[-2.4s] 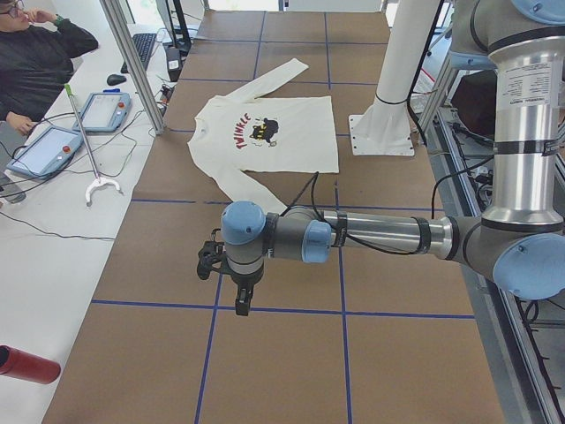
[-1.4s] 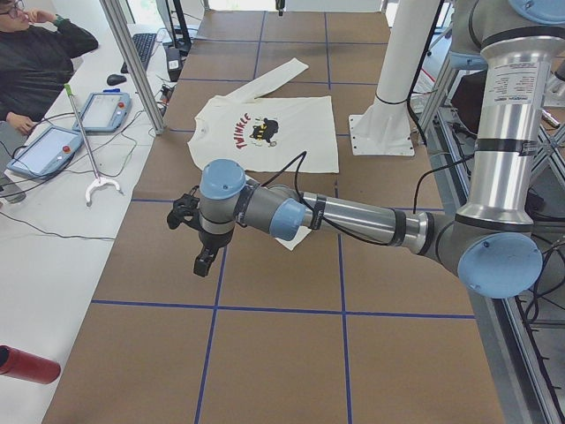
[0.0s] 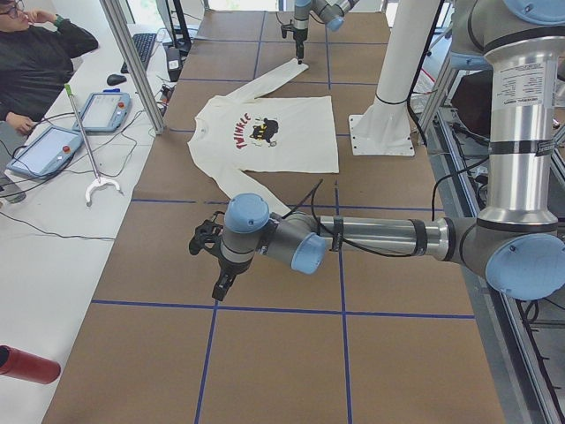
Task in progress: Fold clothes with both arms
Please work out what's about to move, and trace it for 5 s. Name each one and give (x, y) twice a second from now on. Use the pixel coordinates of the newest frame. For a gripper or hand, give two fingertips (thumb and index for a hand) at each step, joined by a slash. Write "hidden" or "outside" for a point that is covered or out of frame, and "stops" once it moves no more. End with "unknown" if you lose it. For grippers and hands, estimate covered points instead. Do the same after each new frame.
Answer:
human hand on the left: (36, 124)/(30, 133) (36, 124)/(30, 133) (36, 124)/(30, 133) (36, 124)/(30, 133) (35, 124)/(30, 133) (35, 125)/(29, 133) (34, 125)/(29, 133) (34, 125)/(29, 133) (34, 125)/(29, 133) (29, 100)/(25, 106) (19, 56)/(17, 57)
human hand on the right: (28, 20)/(21, 12) (31, 17)/(24, 10) (34, 14)/(26, 8) (37, 11)/(29, 6) (39, 9)/(31, 3) (42, 7)/(33, 0) (43, 7)/(35, 0) (45, 6)/(36, 0) stops
robot's left gripper: (221, 295)/(236, 267) (221, 294)/(237, 267) (222, 291)/(238, 264) (222, 291)/(238, 264) (222, 291)/(238, 263) (222, 291)/(238, 263) (222, 290)/(238, 263) (222, 290)/(238, 263) (222, 288)/(238, 261) (223, 285)/(238, 257) (222, 283)/(238, 255)
robot's right gripper: (300, 64)/(298, 56) (301, 66)/(299, 58) (301, 67)/(299, 58) (300, 66)/(299, 59) (300, 66)/(299, 61) (300, 66)/(299, 59) (300, 66)/(299, 59) (300, 66)/(299, 61) (298, 63)/(298, 62) (282, 66)/(282, 66) (246, 78)/(246, 78)

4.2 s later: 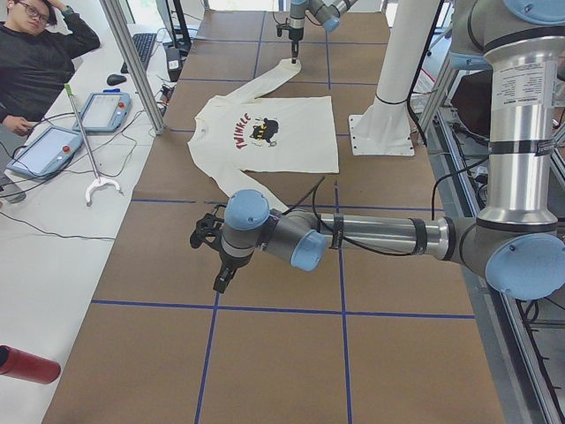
human hand on the left: (34, 125)/(29, 133) (25, 81)/(22, 85) (15, 37)/(14, 36) (8, 5)/(9, 1) outside outside (18, 9)/(23, 4) (17, 9)/(22, 4) (16, 9)/(21, 3) (16, 8)/(22, 3) (21, 11)/(28, 6)
human hand on the right: (46, 4)/(38, 0) (47, 5)/(39, 0) (48, 5)/(41, 1) (45, 8)/(38, 4) (34, 19)/(27, 13) (28, 23)/(20, 16) (28, 17)/(22, 5) (27, 16)/(21, 4) (27, 16)/(20, 5) (35, 13)/(25, 4) (42, 10)/(29, 3)
robot's left gripper: (223, 287)/(238, 259) (223, 284)/(238, 256) (223, 282)/(238, 255) (223, 281)/(239, 254) (223, 280)/(239, 253) (223, 280)/(239, 253) (225, 263)/(235, 237) (260, 228)/(259, 204) (293, 233)/(285, 212) (299, 243)/(290, 224) (301, 247)/(291, 229)
robot's right gripper: (295, 63)/(295, 63) (268, 70)/(268, 70) (230, 87)/(230, 87) (226, 124)/(227, 124) (232, 140)/(232, 140) (227, 144)/(228, 140) (234, 134)/(236, 125) (242, 97)/(243, 85) (252, 73)/(250, 61) stops

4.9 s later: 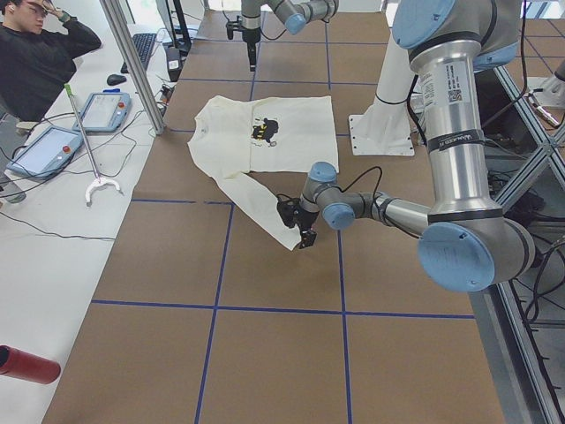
cream long-sleeve shirt: (261, 148) (261, 148) (261, 148) (261, 147) (261, 145) (261, 141) (261, 137) stops
human hand on the left: (16, 7)/(23, 2) (41, 26)/(46, 25) (66, 45)/(70, 47) (84, 59)/(87, 65) (81, 59)/(85, 64) (69, 44)/(73, 46) (57, 28)/(60, 27) (47, 16)/(50, 12) (47, 17)/(51, 13) (45, 17)/(48, 12) (40, 16)/(43, 11)
robot's left gripper: (301, 247)/(291, 229) (302, 245)/(293, 228) (300, 240)/(294, 230) (297, 228)/(297, 227) (287, 204)/(287, 203) (244, 160)/(243, 159) (215, 105)/(215, 104) (222, 95)/(222, 95) (227, 97)/(226, 95) (230, 100)/(226, 86) (241, 118)/(238, 102)
robot's right gripper: (253, 71)/(252, 60) (253, 71)/(252, 60) (253, 71)/(252, 60) (253, 70)/(252, 59) (258, 67)/(257, 56) (274, 60)/(272, 50) (280, 57)/(279, 47) (279, 57)/(278, 47) (279, 58)/(278, 47) (279, 58)/(278, 48) (286, 72)/(286, 62)

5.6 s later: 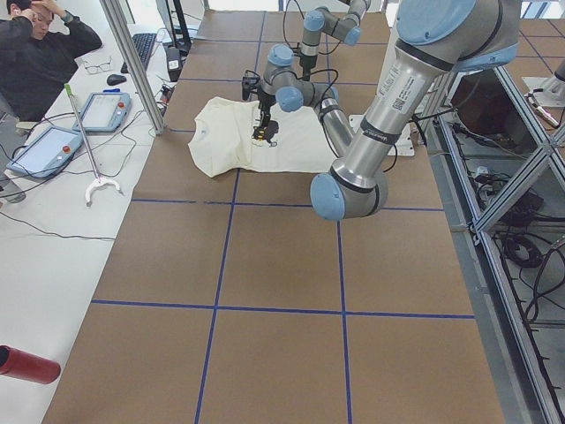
human hand on the left: (34, 15)/(36, 10) (40, 17)/(43, 12) (46, 19)/(49, 14) (46, 19)/(49, 14) (47, 18)/(49, 14) (47, 18)/(50, 13) (48, 19)/(51, 15) (48, 21)/(51, 18) stops
robot's left gripper: (267, 125)/(267, 107) (274, 122)/(275, 103) (275, 122)/(275, 103) (275, 122)/(275, 104) (275, 122)/(275, 103) (276, 123)/(276, 105) (299, 145)/(296, 128) (331, 165)/(325, 150) (336, 173)/(330, 160) (336, 177)/(331, 166) (335, 175)/(332, 168)
robot's right gripper: (311, 98)/(311, 88) (326, 105)/(326, 95) (329, 105)/(329, 96) (329, 103)/(329, 99) (329, 100)/(329, 97) (329, 99)/(329, 98) (329, 98)/(329, 97) (328, 96)/(328, 96) stops

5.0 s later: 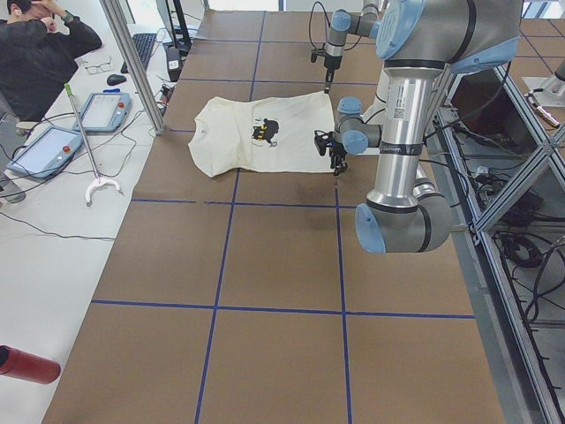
cream long-sleeve shirt: (263, 134) (263, 134) (263, 134) (271, 132) (279, 130) (282, 133) (283, 135) (277, 135) (271, 135) (268, 136) (266, 137)
human hand on the left: (50, 21)/(54, 19) (50, 20)/(54, 16) (50, 18)/(53, 14) (66, 37)/(70, 38) (76, 48)/(79, 54) (62, 33)/(65, 34) (50, 19)/(55, 18) (44, 11)/(51, 12) (34, 16)/(40, 19) (16, 43)/(17, 50) (13, 73)/(11, 82)
robot's left gripper: (335, 175)/(332, 168) (334, 171)/(333, 168) (334, 168)/(334, 168) (340, 154)/(340, 154) (362, 134)/(362, 134) (350, 131)/(350, 130) (325, 137)/(325, 137) (304, 140)/(304, 140) (275, 144)/(275, 144) (255, 157)/(255, 156) (247, 156)/(247, 156)
robot's right gripper: (326, 93)/(326, 93) (325, 92)/(325, 92) (325, 92)/(325, 91) (330, 83)/(330, 83) (351, 64)/(351, 64) (338, 68)/(338, 68) (310, 66)/(310, 66) (289, 69)/(289, 69) (265, 71)/(265, 70) (246, 79)/(246, 79) (238, 84)/(238, 84)

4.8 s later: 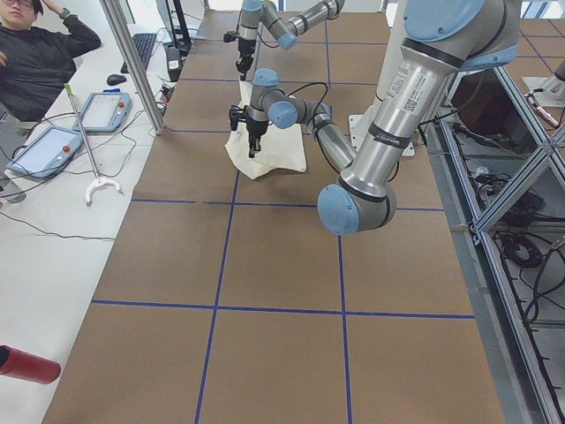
cream long-sleeve shirt: (266, 137) (266, 138) (266, 139) (266, 139) (266, 139) (266, 139) (266, 139) (266, 139) (283, 127) (301, 115) (305, 113)
human hand on the left: (6, 57)/(4, 65) (21, 91)/(18, 100) (33, 123)/(31, 132) (32, 123)/(29, 132) (30, 124)/(28, 132) (30, 124)/(28, 132) (30, 124)/(28, 132) (30, 124)/(28, 132) (33, 123)/(30, 131) (37, 122)/(31, 130) (38, 122)/(32, 130)
human hand on the right: (47, 6)/(40, 0) (36, 9)/(28, 1) (27, 11)/(17, 3) (29, 13)/(18, 4) (30, 14)/(19, 4) (30, 14)/(19, 4) (30, 15)/(19, 4) (30, 14)/(19, 4) (30, 16)/(20, 8) (30, 19)/(21, 13) (29, 21)/(21, 15)
robot's left gripper: (249, 157)/(249, 157) (245, 155)/(245, 154) (244, 157)/(242, 151) (248, 153)/(243, 138) (251, 147)/(246, 131) (252, 148)/(247, 132) (253, 149)/(248, 133) (253, 148)/(248, 132) (254, 146)/(249, 130) (260, 142)/(255, 126) (279, 140)/(273, 124)
robot's right gripper: (241, 81)/(241, 81) (236, 87)/(237, 87) (235, 89)/(239, 86) (256, 90)/(262, 84) (282, 93)/(286, 86) (284, 101)/(288, 93) (283, 102)/(286, 96) (284, 99)/(285, 99) (306, 87)/(306, 87) (347, 81)/(347, 81) (345, 82)/(345, 79)

